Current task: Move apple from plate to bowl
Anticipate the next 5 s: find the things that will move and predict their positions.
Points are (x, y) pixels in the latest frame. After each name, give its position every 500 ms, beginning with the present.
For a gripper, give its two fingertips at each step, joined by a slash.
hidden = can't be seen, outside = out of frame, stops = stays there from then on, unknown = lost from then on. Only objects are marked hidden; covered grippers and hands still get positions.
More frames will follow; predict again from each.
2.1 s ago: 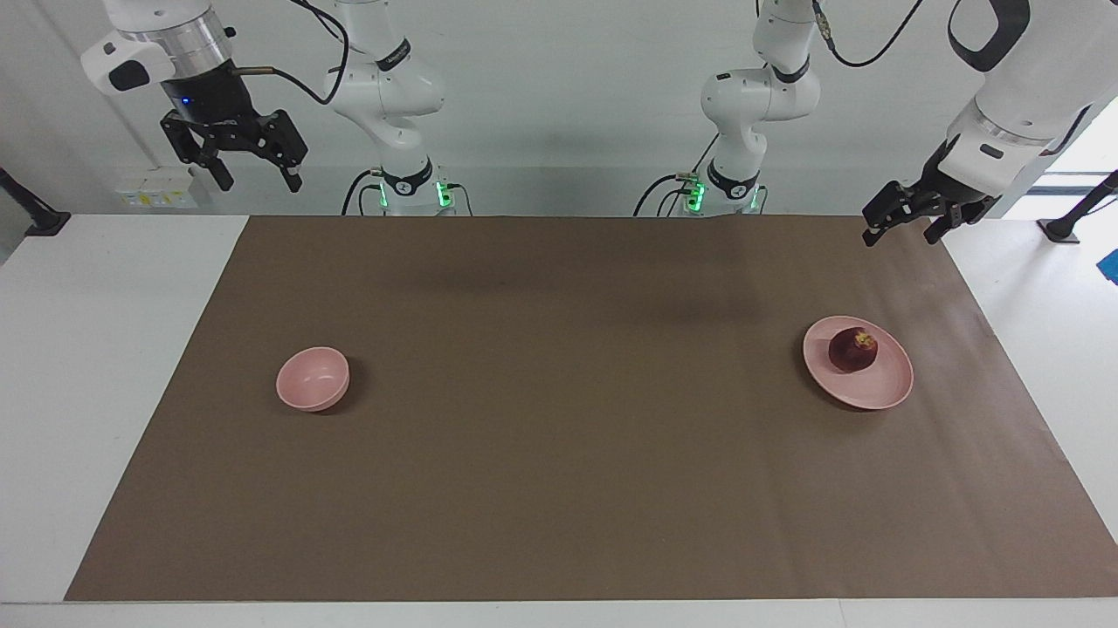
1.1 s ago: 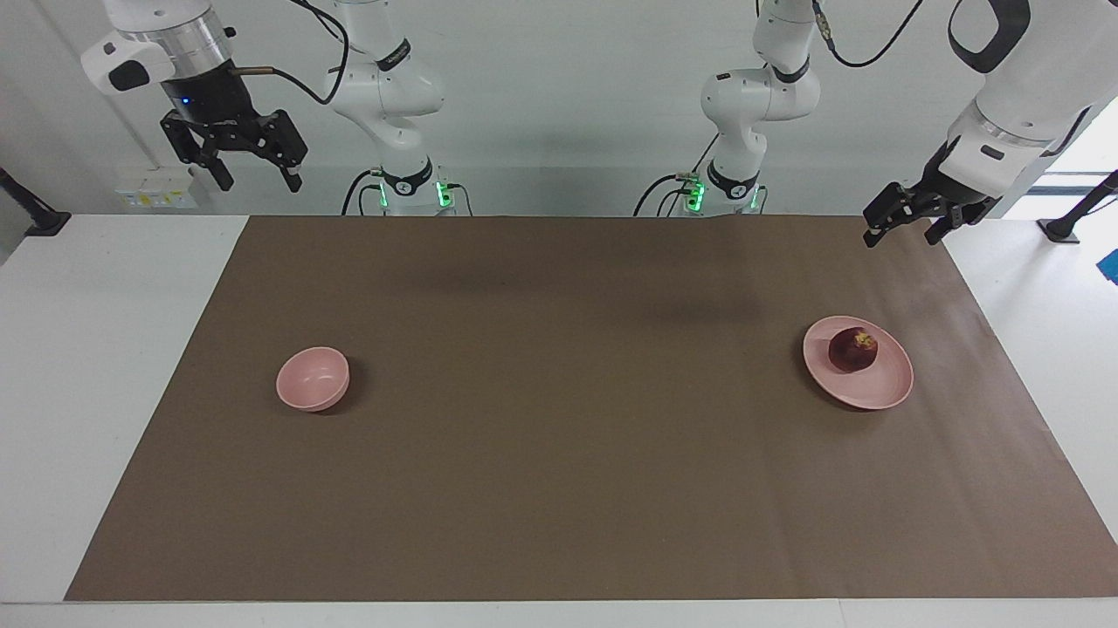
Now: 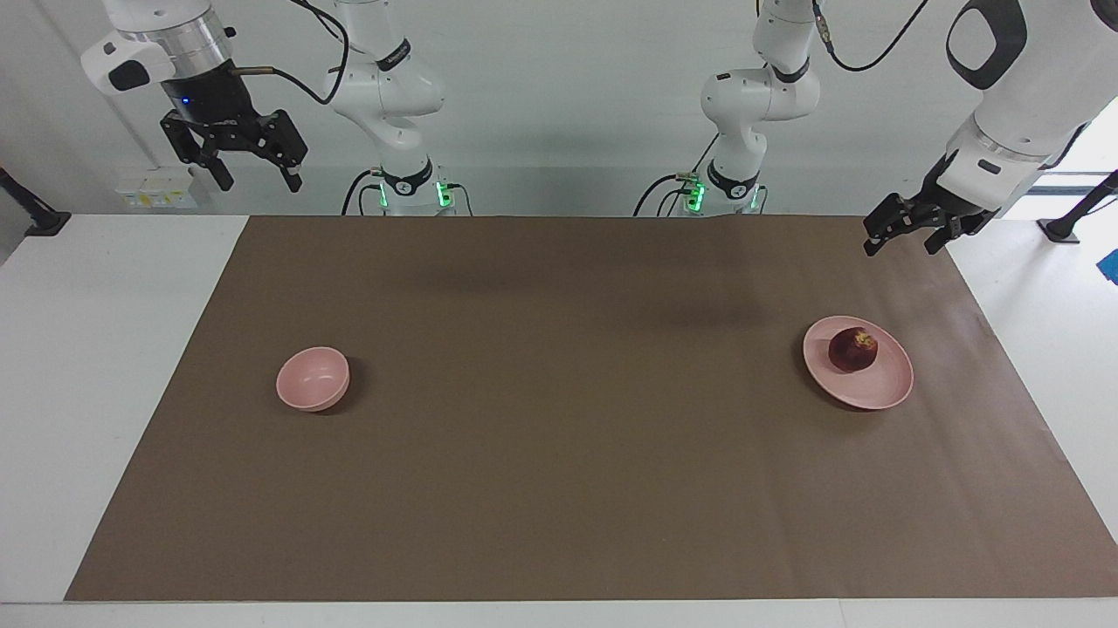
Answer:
red apple: (852, 349) (852, 349) (852, 349) (852, 349) (852, 349) (852, 349) (853, 349) (851, 346) (830, 336) (776, 321) (712, 300)
robot's left gripper: (871, 251)/(928, 249) (883, 283)/(939, 284) (870, 312)/(922, 314) (854, 330)/(903, 330) (836, 349)/(881, 349) (829, 355)/(874, 355) (831, 356)/(875, 357) (831, 355)/(867, 356) (821, 344)/(857, 345) (763, 329)/(793, 325) (697, 311)/(715, 297)
robot's right gripper: (231, 186)/(295, 187) (231, 186)/(295, 187) (231, 186)/(295, 187) (231, 186)/(295, 187) (231, 186)/(295, 187) (231, 186)/(295, 187) (231, 186)/(295, 187) (231, 186)/(295, 187) (239, 186)/(303, 186) (300, 188)/(361, 173) (373, 222)/(420, 189)

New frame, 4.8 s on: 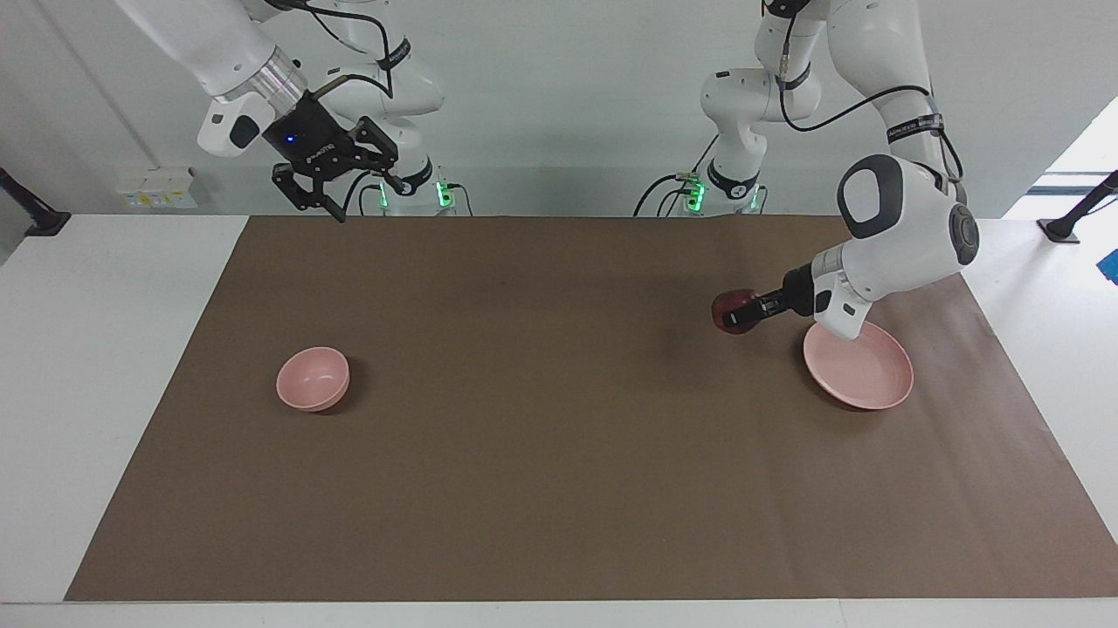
red apple: (735, 312) (681, 284) (662, 276) (627, 270) (576, 244) (541, 231) (519, 222) (514, 218) (512, 218) (510, 220) (451, 253)
robot's left gripper: (725, 322)/(749, 313) (675, 299)/(688, 282) (656, 291)/(667, 271) (620, 285)/(630, 266) (572, 260)/(576, 238) (531, 243)/(534, 221) (516, 234)/(520, 212) (509, 229)/(515, 208) (508, 229)/(514, 207) (511, 230)/(517, 204) (538, 251)/(547, 226)
robot's right gripper: (344, 216)/(397, 189) (406, 231)/(445, 192) (450, 233)/(480, 191) (490, 242)/(517, 200) (512, 249)/(539, 209) (516, 248)/(541, 207) (515, 245)/(539, 204) (511, 241)/(535, 200) (513, 238)/(535, 204) (510, 240)/(533, 207) (466, 262)/(494, 233)

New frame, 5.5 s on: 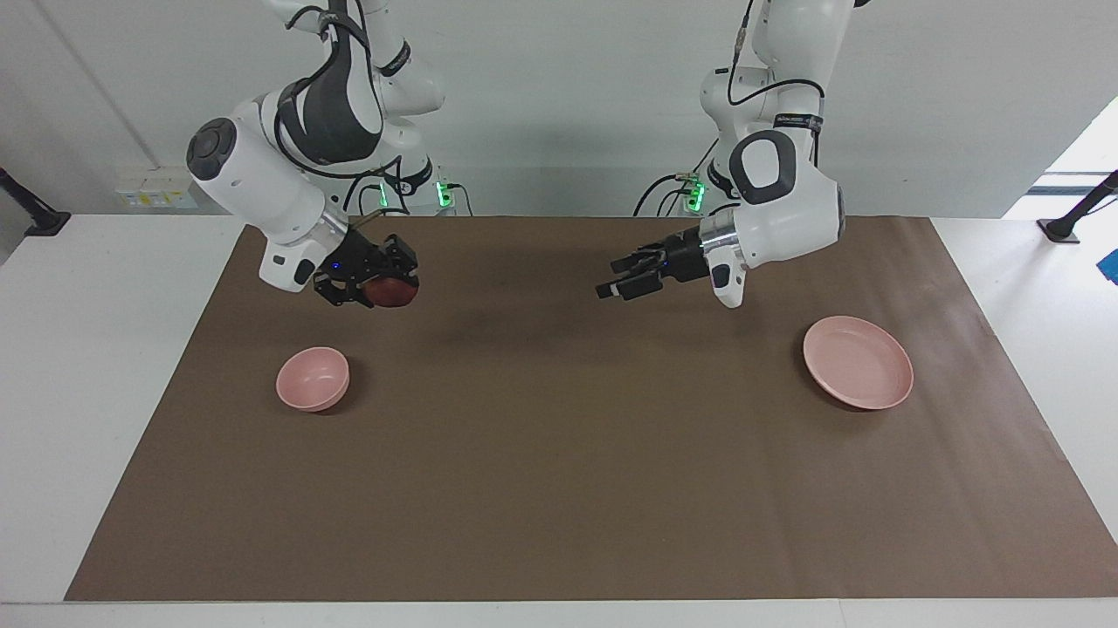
red apple: (391, 286) (343, 338) (313, 372) (311, 382) stops
robot's left gripper: (601, 293)/(615, 271) (636, 306)/(665, 291) (678, 310)/(715, 298) (777, 314)/(823, 312) (853, 296)/(913, 302) (868, 270)/(929, 272) (860, 244)/(918, 241) (858, 238)/(916, 235) (855, 235)/(913, 233) (866, 235)/(923, 231) (868, 235)/(925, 231)
robot's right gripper: (373, 304)/(413, 284) (309, 359)/(355, 342) (287, 390)/(332, 371) (287, 398)/(330, 379) (288, 401)/(330, 382) (288, 402)/(331, 382) (284, 403)/(333, 380) (283, 385)/(340, 370) (278, 305)/(339, 306) (260, 208)/(323, 211) (247, 174)/(311, 178)

